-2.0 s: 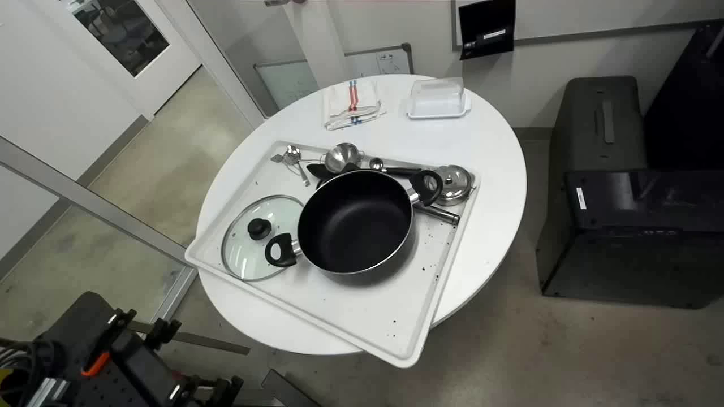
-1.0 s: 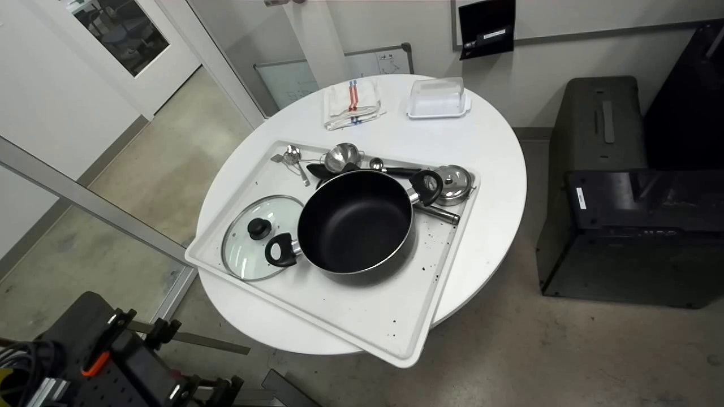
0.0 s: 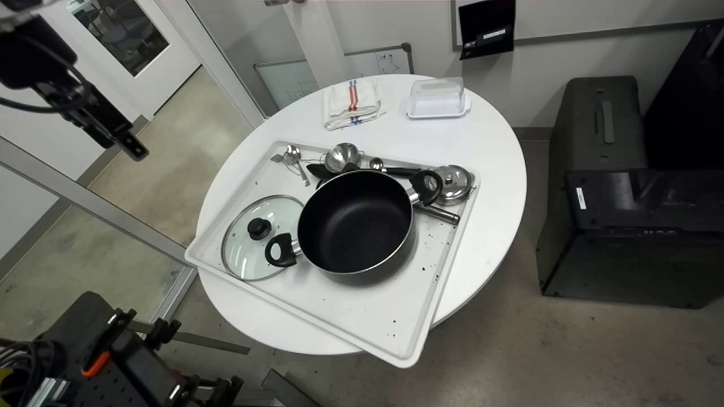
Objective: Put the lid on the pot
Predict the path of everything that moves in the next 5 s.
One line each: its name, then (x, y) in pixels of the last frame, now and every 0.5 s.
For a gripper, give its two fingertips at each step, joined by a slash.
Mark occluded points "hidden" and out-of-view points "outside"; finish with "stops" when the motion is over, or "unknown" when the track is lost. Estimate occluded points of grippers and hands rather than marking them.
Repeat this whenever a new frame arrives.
glass lid with black knob: (266, 237) (266, 237) (266, 237) (266, 237) (266, 237) (266, 237) (268, 234) (265, 231) (248, 218) (239, 194) (253, 177)
gripper: (143, 155)/(115, 144) (200, 190)/(173, 180) (231, 211)/(206, 203) (246, 222)/(222, 215) (264, 229)/(240, 223) (271, 232)/(250, 226) (268, 226)/(255, 223) (264, 223)/(252, 220) (248, 211)/(236, 207) (238, 187)/(226, 181) (250, 168)/(238, 161)

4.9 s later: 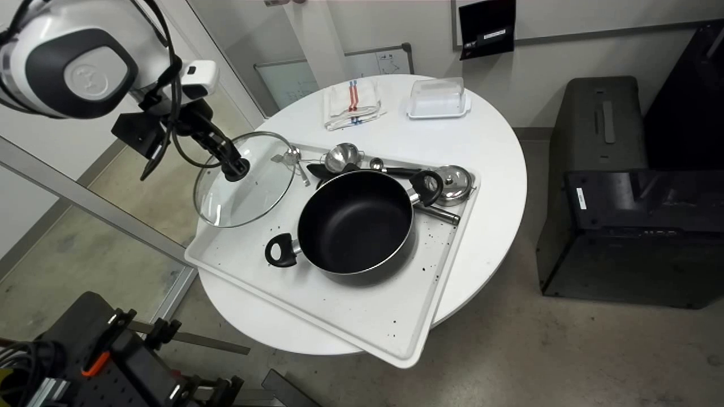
glass lid with black knob: (244, 179) (277, 174) (310, 180) (335, 193) (349, 204) (354, 211) (353, 214) (352, 215) (352, 217) stops
gripper: (243, 172)/(231, 165) (274, 165)/(264, 155) (306, 173)/(299, 159) (331, 190)/(327, 174) (346, 201)/(343, 185) (349, 208)/(347, 191) (349, 210)/(347, 193) (348, 212)/(347, 195) (349, 212)/(347, 195) (352, 216)/(351, 198) (351, 218)/(350, 200)

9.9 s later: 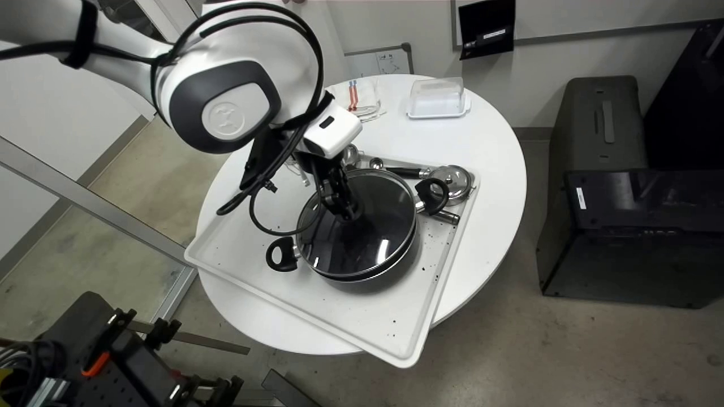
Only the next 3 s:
gripper: (351, 218)/(350, 200) (351, 221)/(350, 203) (352, 222)/(351, 204) (352, 218)/(351, 200) (351, 216)/(350, 198) (349, 211)/(348, 193) (349, 210)/(346, 182)

